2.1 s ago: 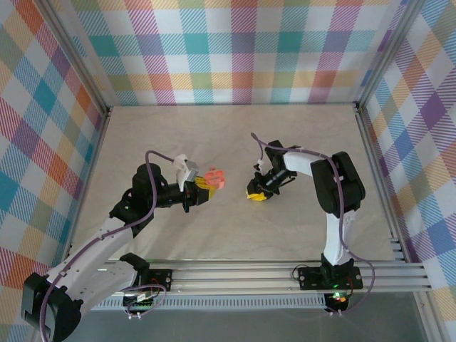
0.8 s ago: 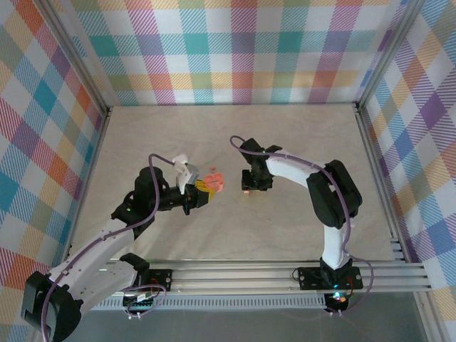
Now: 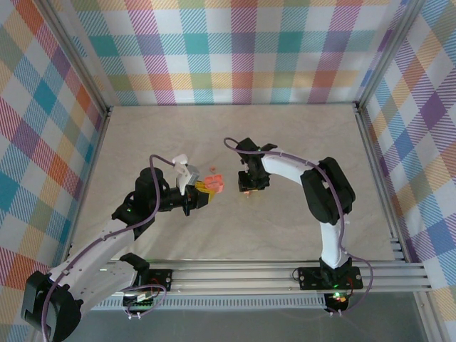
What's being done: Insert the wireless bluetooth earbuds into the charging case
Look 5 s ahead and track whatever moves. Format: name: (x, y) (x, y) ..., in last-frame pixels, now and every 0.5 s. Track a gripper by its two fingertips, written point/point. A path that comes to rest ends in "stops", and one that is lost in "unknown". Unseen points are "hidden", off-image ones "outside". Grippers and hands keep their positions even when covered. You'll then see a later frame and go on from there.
robot's right gripper: (244, 190)/(252, 189) (242, 192)/(249, 191) (244, 192)/(248, 192) (251, 177)/(254, 176) (244, 169)/(246, 168) (232, 173)/(234, 170) (226, 177)/(228, 174) (223, 180)/(224, 177) (222, 184)/(224, 180) (221, 192)/(223, 185) (220, 191)/(226, 179)

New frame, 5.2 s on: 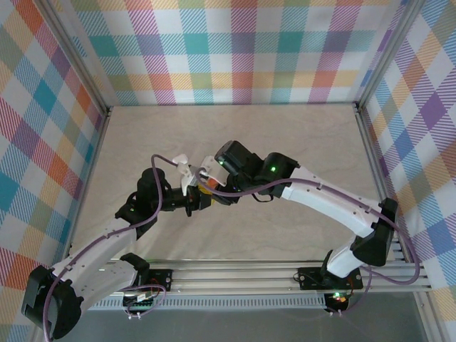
pink charging case: (214, 186) (212, 182) (204, 180) (194, 182) (194, 183) (193, 184) (193, 185) (197, 187) (205, 184) (214, 173) (225, 163)
pink earbud: hidden hidden (208, 180) (198, 182) (198, 183) (197, 184) (197, 185) (201, 187) (209, 184) (218, 173) (227, 165)
pink earbud: hidden hidden (212, 170) (212, 170) (212, 170) (212, 170) (213, 170) (223, 175) (235, 181) hidden hidden
robot's left gripper: (216, 191)/(218, 194) (211, 188)/(213, 191) (203, 186)/(205, 189) (193, 188)/(196, 191) (193, 190)/(196, 193) (193, 191)/(195, 194) (192, 191)/(195, 194) (196, 195)/(198, 198) (203, 191)/(206, 194) (214, 179)/(217, 182) (229, 168)/(231, 172)
robot's right gripper: (216, 194)/(222, 180) (212, 196)/(219, 183) (225, 155)/(235, 152) (214, 159)/(222, 158) (206, 166)/(215, 164) (208, 168)/(217, 165) (210, 168)/(217, 166) (217, 170)/(220, 169) (238, 169)/(242, 168) (244, 154)/(248, 153) (239, 150)/(243, 150)

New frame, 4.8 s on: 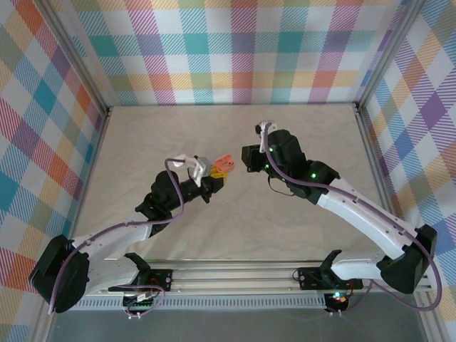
pink charging case: (224, 165) (228, 160) (232, 155) (230, 154) (229, 153) (229, 157) (230, 157) (230, 159) (230, 161) stops
robot's left gripper: (224, 170)/(226, 173) (232, 165)/(234, 168) (232, 162)/(234, 164) (231, 160)/(234, 162) (231, 160)/(234, 163) (231, 164)/(234, 167) (231, 165)/(233, 168) (231, 166)/(234, 169) stops
robot's right gripper: (243, 149)/(247, 149) (231, 149)/(234, 148) (227, 151)/(229, 150) (225, 151)/(227, 150) (223, 153)/(226, 151) (223, 159)/(228, 156) (222, 161)/(229, 156) (224, 158)/(234, 154) (225, 158)/(235, 155) (218, 160)/(228, 157) (218, 156)/(227, 153)

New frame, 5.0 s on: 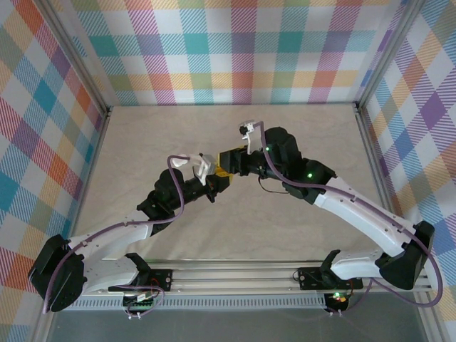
pink charging case: (231, 163) (232, 171) (233, 173) (233, 173) (233, 173) (233, 173) (233, 173) (234, 173) (233, 172) (235, 179) (239, 182)
pink earbud: hidden (237, 170) hidden hidden hidden hidden hidden hidden hidden (240, 179) (243, 183)
pink earbud: hidden (229, 171) (229, 173) hidden hidden hidden hidden (229, 173) (229, 172) (232, 179) (236, 182)
robot's left gripper: (230, 169)/(233, 172) (233, 177)/(235, 181) (234, 177)/(236, 181) (234, 178)/(236, 181) (234, 178)/(236, 181) (234, 177)/(236, 181) (234, 178)/(236, 182) (234, 177)/(236, 180) (233, 176)/(235, 180) (234, 185)/(236, 189) (238, 185)/(239, 190)
robot's right gripper: (218, 156)/(227, 153) (230, 153)/(236, 150) (231, 165)/(235, 163) (230, 167)/(234, 165) (229, 167)/(233, 165) (229, 168)/(232, 166) (228, 168)/(231, 167) (231, 172)/(234, 171) (234, 172)/(238, 170) (234, 165)/(249, 158) (231, 172)/(242, 167)

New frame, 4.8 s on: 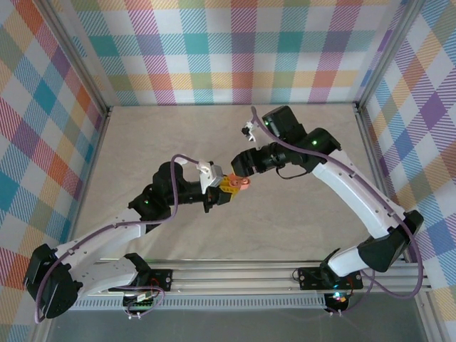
pink charging case: (239, 182) (240, 183) (238, 179) (237, 176) (244, 170) (246, 169) (237, 171) (230, 174) stops
pink earbud: (243, 182) (244, 184) (242, 180) (241, 176) (248, 170) hidden hidden hidden hidden hidden hidden
pink earbud: (235, 182) (236, 183) (234, 180) (233, 177) (241, 170) hidden hidden hidden hidden hidden hidden
robot's left gripper: (237, 186)/(238, 190) (238, 186)/(240, 190) (232, 179)/(234, 183) (234, 180)/(236, 184) (241, 173)/(243, 177) (246, 170)/(246, 174) (234, 175)/(235, 178) (225, 173)/(227, 175) (227, 177)/(230, 177) (225, 174)/(230, 175) (208, 166)/(221, 168)
robot's right gripper: (233, 168)/(247, 163) (230, 175)/(238, 171) (238, 169)/(245, 164) (237, 154)/(246, 153) (229, 160)/(236, 162) (235, 159)/(241, 159) (243, 162)/(248, 158) (253, 173)/(264, 170) (242, 179)/(252, 178) (239, 176)/(250, 176) (259, 156)/(281, 152)

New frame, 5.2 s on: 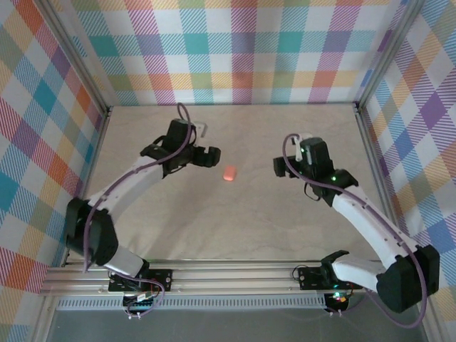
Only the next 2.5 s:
robot's left gripper: (192, 148)/(215, 154) (161, 155)/(187, 159) (152, 171)/(177, 173) (151, 173)/(176, 175) (150, 169)/(173, 170) (149, 168)/(173, 168)
robot's right gripper: (280, 160)/(307, 156) (307, 173)/(333, 175) (306, 169)/(331, 171) (302, 169)/(326, 169) (306, 161)/(330, 163) (306, 161)/(330, 163)

